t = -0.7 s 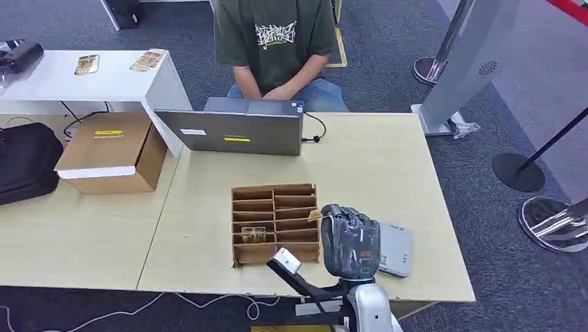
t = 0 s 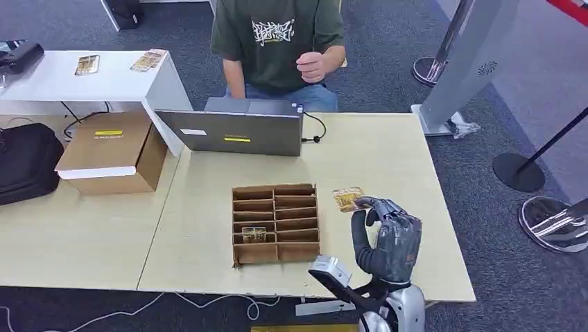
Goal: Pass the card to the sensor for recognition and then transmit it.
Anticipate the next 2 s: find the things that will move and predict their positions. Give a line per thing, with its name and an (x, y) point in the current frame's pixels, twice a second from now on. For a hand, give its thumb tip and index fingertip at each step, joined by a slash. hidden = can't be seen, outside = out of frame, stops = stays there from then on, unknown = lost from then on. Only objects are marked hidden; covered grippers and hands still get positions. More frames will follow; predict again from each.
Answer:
gold printed card: (349, 199) (366, 182) (360, 121) (320, 104) (317, 110)
black robot hand: (359, 211)/(357, 201) (378, 194)/(375, 184) (368, 128)/(367, 121) (335, 110)/(333, 101) (330, 116)/(328, 107)
human hand on the right: (298, 61)/(299, 67) (324, 71)/(321, 76) (328, 72)/(331, 100) (318, 95)/(326, 101) (313, 94)/(315, 106)

